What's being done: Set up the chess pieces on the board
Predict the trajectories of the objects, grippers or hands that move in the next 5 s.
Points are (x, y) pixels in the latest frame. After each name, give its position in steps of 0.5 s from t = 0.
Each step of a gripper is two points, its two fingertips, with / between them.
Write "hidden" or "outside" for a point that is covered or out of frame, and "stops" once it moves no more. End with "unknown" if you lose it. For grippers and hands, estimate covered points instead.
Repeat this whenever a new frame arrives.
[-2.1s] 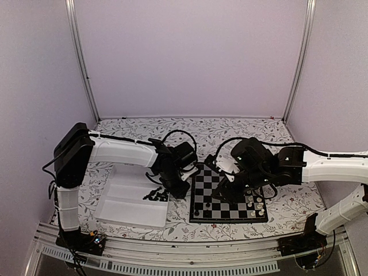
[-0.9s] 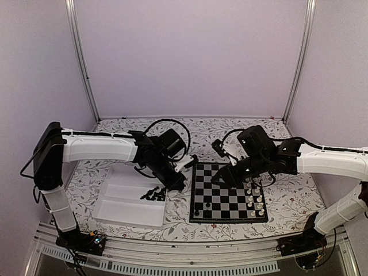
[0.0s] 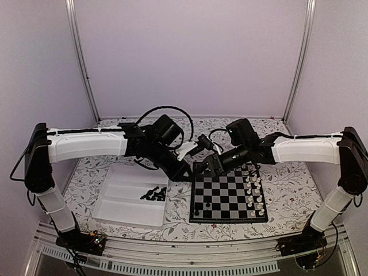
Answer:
black chess pawn: (192, 179) (193, 176) (194, 175) (194, 175) (194, 175) (194, 174) (198, 168) (201, 165) hidden hidden hidden
robot's left gripper: (192, 179)/(193, 179) (192, 176)/(192, 177) (194, 174)/(194, 175) (195, 176)/(195, 177) (195, 176)/(196, 176) (194, 174)/(196, 176) (190, 161)/(195, 168) (197, 161)/(202, 169) (199, 158)/(203, 163) (201, 157)/(205, 161) (202, 160)/(204, 162)
robot's right gripper: (193, 175)/(198, 175) (194, 175)/(197, 176) (196, 173)/(198, 175) (197, 169)/(198, 171) (197, 169)/(198, 171) (197, 170)/(198, 171) (202, 162)/(202, 163) (202, 158)/(202, 160) (203, 157)/(203, 159) stops

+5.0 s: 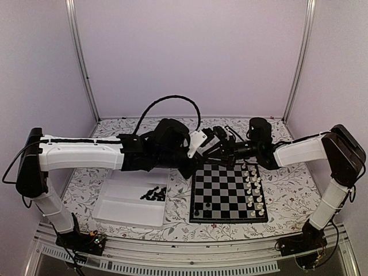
robot's left gripper: (202, 159)/(203, 161) (192, 183)/(193, 184) (187, 191)/(189, 192) (191, 195)/(192, 195) (193, 197)/(194, 198) (193, 197)/(198, 198) (192, 192)/(198, 194) (186, 169)/(192, 172) (144, 129)/(166, 135) (141, 132)/(162, 136) (143, 132)/(163, 137)
robot's right gripper: (204, 155)/(204, 159) (217, 144)/(222, 146) (228, 159)/(234, 159) (232, 166)/(239, 165) (232, 167)/(239, 166) (233, 169)/(239, 169) (232, 169)/(239, 169) (225, 171)/(231, 170) (194, 187)/(199, 182) (194, 196)/(199, 191) (196, 193)/(198, 191)

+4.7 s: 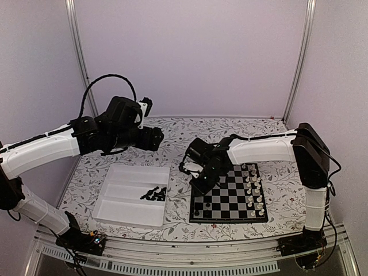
tall black chess piece: (153, 190) (153, 190) (153, 190) (153, 190) (153, 190) (153, 190) (153, 190) (151, 190) (150, 187) (154, 171) (163, 170)
robot's left gripper: (141, 132)/(162, 136) (144, 133)/(164, 138) (147, 135)/(167, 139) (148, 138)/(167, 142) (134, 177)/(146, 180) (137, 187)/(144, 190) (143, 191)/(149, 194) (144, 193)/(149, 196) (144, 191)/(147, 193) (150, 176)/(152, 178) (160, 178)/(162, 179)
robot's right gripper: (195, 195)/(197, 193) (202, 194)/(203, 193) (207, 197)/(208, 196) (206, 198)/(209, 197) (198, 184)/(204, 179) (197, 180)/(204, 175) (201, 185)/(207, 180) (200, 184)/(207, 179) (195, 179)/(202, 174) (181, 163)/(187, 162) (169, 164)/(174, 165)

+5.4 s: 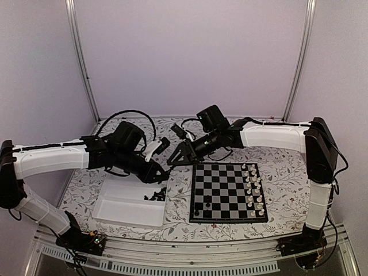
tall black chess piece: (170, 170) (171, 167) (177, 162) (190, 171) (198, 182) (201, 184) (200, 179) (201, 173) (203, 170) (202, 176) (200, 187)
robot's left gripper: (166, 176)/(168, 178) (166, 174)/(169, 176) (162, 184)/(164, 186) (158, 187)/(161, 188) stops
robot's right gripper: (168, 164)/(173, 165) (170, 165)/(171, 165) (176, 158)/(177, 158) (192, 167)/(193, 166) (198, 183)/(199, 182) (197, 186)/(199, 185) (198, 186)/(200, 184) (200, 169)/(201, 168) (201, 166)/(203, 165) (199, 171)/(201, 170) (197, 185)/(198, 184)

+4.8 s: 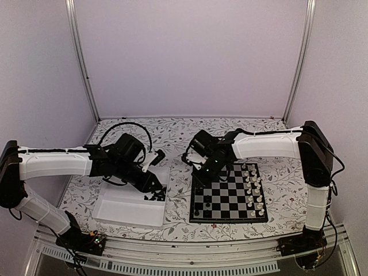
black chess piece: (159, 194) (159, 194) (159, 194) (159, 194) (159, 194) (159, 185) (165, 151) (169, 132) (176, 134) (184, 141) (185, 157)
robot's left gripper: (158, 186)/(161, 187) (158, 187)/(161, 188) (159, 187)/(161, 189) (159, 187)/(161, 189) (160, 186)/(162, 188) (162, 182)/(164, 183) (166, 146)/(168, 146) (171, 125)/(173, 124) (171, 124)/(172, 123) (157, 125)/(162, 127) (160, 138)/(168, 162)
robot's right gripper: (197, 185)/(198, 184) (198, 187)/(199, 186) (198, 187)/(200, 186) (199, 186)/(200, 185) (197, 188)/(201, 185) (188, 172)/(196, 167) (178, 153)/(187, 148) (164, 140)/(173, 135) (167, 136)/(169, 135) (181, 149)/(182, 148) (186, 172)/(187, 171)

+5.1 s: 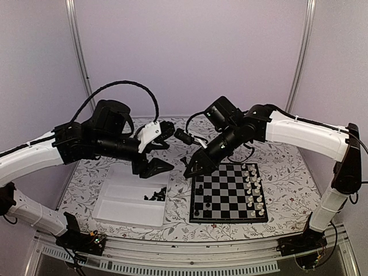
black chess piece: (185, 162) (183, 169) hidden hidden hidden hidden hidden (188, 154) (190, 160) (192, 167) (196, 178)
robot's left gripper: (168, 148)/(173, 168) (184, 161)/(184, 177) (186, 163)/(185, 179) (185, 165)/(184, 179) (184, 167)/(183, 172) (178, 166)/(180, 171) (185, 162)/(188, 164) (190, 157)/(192, 159) (179, 152)/(193, 161) (139, 146)/(161, 152) (137, 149)/(158, 154)
robot's right gripper: (186, 176)/(187, 174) (185, 182)/(185, 181) (186, 184)/(186, 183) (186, 185)/(187, 184) (186, 186)/(187, 186) (201, 156)/(205, 152) (200, 141)/(206, 139) (184, 149)/(188, 148) (185, 146)/(186, 145) (192, 160)/(193, 159) (195, 175)/(197, 174)

